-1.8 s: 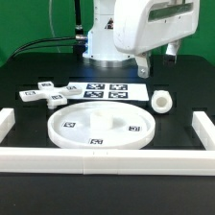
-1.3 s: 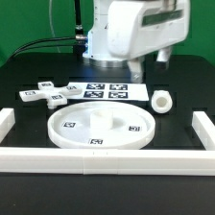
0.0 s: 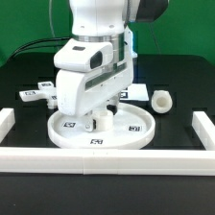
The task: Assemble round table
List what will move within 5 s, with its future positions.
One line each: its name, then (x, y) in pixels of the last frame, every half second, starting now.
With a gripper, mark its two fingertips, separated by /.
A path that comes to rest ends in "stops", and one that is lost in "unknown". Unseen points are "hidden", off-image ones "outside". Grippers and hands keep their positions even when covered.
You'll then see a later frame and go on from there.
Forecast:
white round tabletop: (101, 127) (102, 126) (103, 126) (120, 129) (145, 133) stops
gripper: (91, 128)/(110, 115) (91, 130)/(107, 118) (93, 128)/(105, 120) (109, 131)/(119, 122) (136, 137)/(145, 128) (136, 137)/(145, 127) (126, 132)/(142, 118) (136, 100)/(159, 92) (140, 99)/(162, 90) (136, 95)/(167, 90) (139, 94)/(173, 92)

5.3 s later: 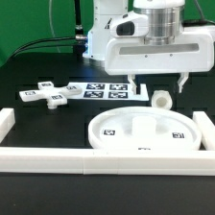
white cylindrical table leg: (162, 101) (162, 101) (162, 101) hidden hidden hidden hidden (161, 83) (160, 81) (159, 79) (155, 80)
gripper: (141, 94)/(174, 93) (143, 93)/(176, 92) (145, 94)/(178, 93) (144, 98)/(176, 98) (145, 104)/(177, 104) (151, 105)/(171, 105) (151, 98)/(172, 96) (151, 89)/(172, 84) (150, 80)/(172, 74) (148, 79)/(171, 74) (144, 70)/(169, 65)

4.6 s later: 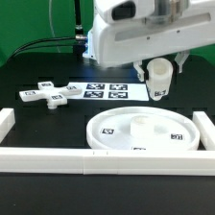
white cylindrical table leg: (159, 78) (155, 80) (145, 85) (144, 88) (145, 92) (145, 94) (146, 94) (147, 95) (146, 94) (145, 94) (147, 95)
gripper: (148, 79)/(172, 74) (143, 71)/(168, 67) (134, 73)/(159, 71) (131, 77)/(156, 74) (133, 80)/(156, 78) (135, 82)/(158, 80) (136, 81)/(158, 80) (137, 81)/(159, 80) (136, 81)/(159, 79) (135, 80)/(157, 79) (138, 82)/(160, 81)

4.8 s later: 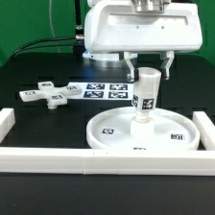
white round tabletop: (143, 133) (143, 133) (141, 133) (138, 133) stops
white cylindrical table leg: (145, 94) (148, 95) (144, 100) (139, 101) (137, 101) stops
gripper: (137, 81)/(159, 80) (140, 82)/(162, 81) (136, 87)/(158, 86) (132, 89)/(154, 88) (120, 85)/(154, 84) (114, 74)/(151, 74) (122, 85)/(158, 82) (130, 90)/(165, 83) (127, 91)/(162, 84) (119, 93)/(153, 87) (126, 93)/(149, 89)

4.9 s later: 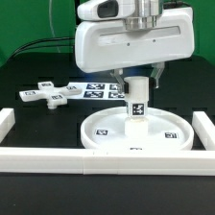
white round tabletop: (137, 133) (137, 133) (142, 133) (145, 133) stops
white cylindrical table leg: (137, 100) (137, 100) (142, 101) (147, 101) stops
gripper: (124, 93)/(152, 88) (127, 92)/(149, 89) (133, 91)/(157, 91) (138, 90)/(155, 93) (141, 89)/(155, 94) (137, 90)/(166, 93) (133, 92)/(171, 90) (133, 93)/(170, 88) (140, 96)/(166, 88) (144, 98)/(159, 89) (149, 101)/(151, 91)

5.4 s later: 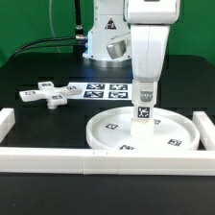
gripper: (147, 100)/(147, 92) (146, 100)/(147, 93) (141, 99)/(156, 94) (138, 98)/(158, 95) (133, 97)/(157, 97) (134, 96)/(154, 98) (139, 95)/(150, 99) (142, 94)/(149, 99) (137, 94)/(155, 100) (132, 96)/(160, 99) (128, 98)/(164, 97)

